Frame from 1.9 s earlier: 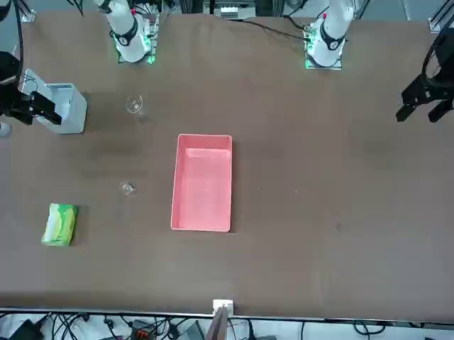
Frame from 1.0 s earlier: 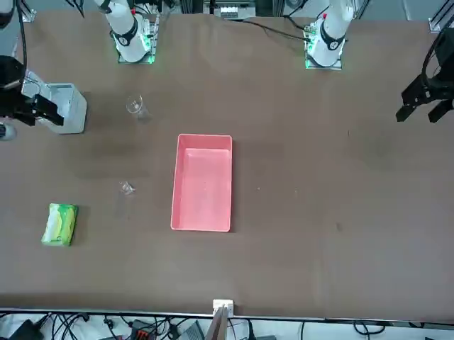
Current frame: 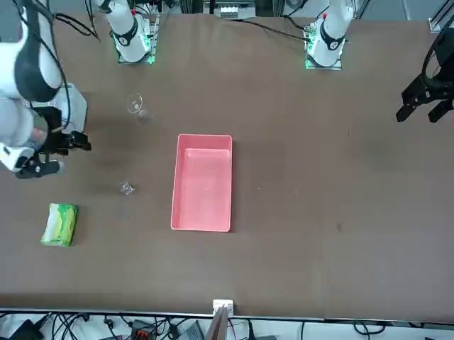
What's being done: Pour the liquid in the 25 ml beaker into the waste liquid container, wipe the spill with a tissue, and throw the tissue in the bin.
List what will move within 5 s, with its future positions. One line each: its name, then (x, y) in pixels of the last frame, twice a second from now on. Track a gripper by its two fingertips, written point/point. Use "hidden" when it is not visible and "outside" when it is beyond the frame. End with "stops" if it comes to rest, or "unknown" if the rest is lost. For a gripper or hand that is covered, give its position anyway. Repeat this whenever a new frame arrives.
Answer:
left black gripper: (91, 147)/(67, 154) (98, 150)/(76, 158) (101, 150)/(82, 166) (99, 151)/(85, 173) (104, 153)/(94, 177) (110, 156)/(103, 180) (114, 159)/(109, 183) (116, 164)/(111, 187) (117, 172)/(113, 195) (119, 174)/(116, 197) (122, 175)/(118, 198)

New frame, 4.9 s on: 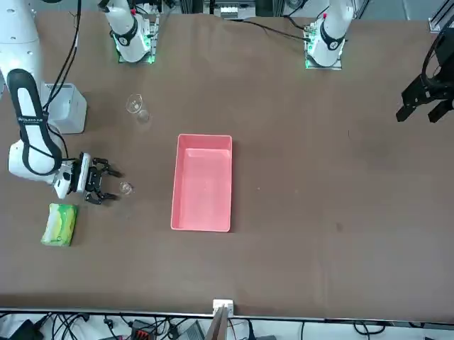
left black gripper: (121, 175)/(117, 198) (125, 176)/(121, 199) (129, 177)/(125, 201) (131, 178)/(127, 201) (131, 178)/(127, 201) (132, 178)/(129, 201) (134, 180)/(131, 199) (134, 183)/(132, 198) (134, 185)/(132, 199) (133, 188)/(131, 202) (132, 190)/(130, 205)

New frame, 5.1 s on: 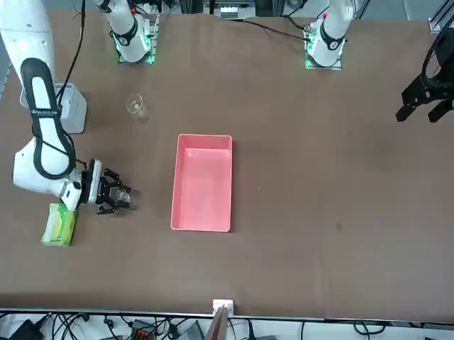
small clear 25 ml glass beaker: (124, 197) (131, 194) (139, 189) (150, 185) (160, 183) hidden hidden hidden hidden hidden hidden
left black gripper: (131, 190)/(130, 205) (138, 187)/(137, 203) (147, 182)/(145, 199) (157, 178)/(155, 195) (166, 174)/(165, 192) (168, 168)/(171, 184) (169, 164)/(177, 177) (167, 162)/(177, 174) (166, 160)/(177, 172) (166, 159)/(178, 169) (166, 158)/(179, 167)

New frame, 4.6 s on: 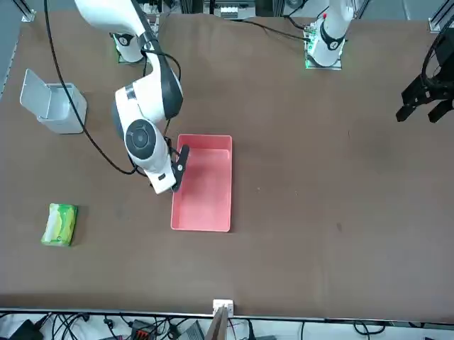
left black gripper: (166, 159)/(178, 169) (167, 158)/(179, 167) (167, 157)/(181, 165) (169, 157)/(183, 162) (170, 157)/(185, 160) (172, 158)/(187, 158) (175, 159)/(189, 156) (176, 160)/(189, 154) (177, 161)/(188, 153) (177, 161)/(187, 152) (177, 162)/(184, 151)

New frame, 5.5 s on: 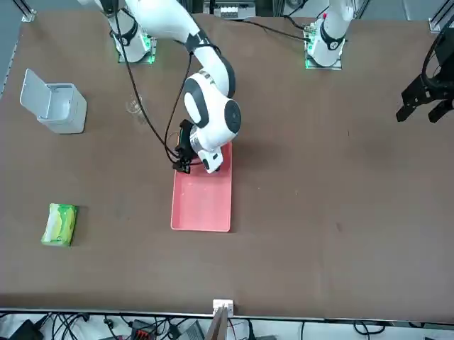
left black gripper: (176, 161)/(182, 149) (176, 161)/(180, 148) (174, 162)/(178, 148) (172, 163)/(176, 149) (171, 165)/(175, 151) (170, 166)/(175, 151) (171, 165)/(175, 151) (170, 167)/(174, 152) (167, 169)/(172, 155) (158, 164)/(165, 156) (148, 158)/(158, 156)

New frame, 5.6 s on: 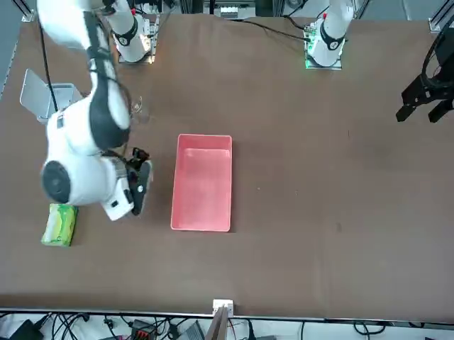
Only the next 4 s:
left black gripper: (135, 149)/(148, 156) (132, 158)/(141, 168) (129, 167)/(134, 180) (126, 176)/(126, 193) (127, 176)/(127, 192) (127, 176)/(127, 192) (128, 178)/(128, 192) (130, 179)/(130, 194) (133, 180)/(132, 196)

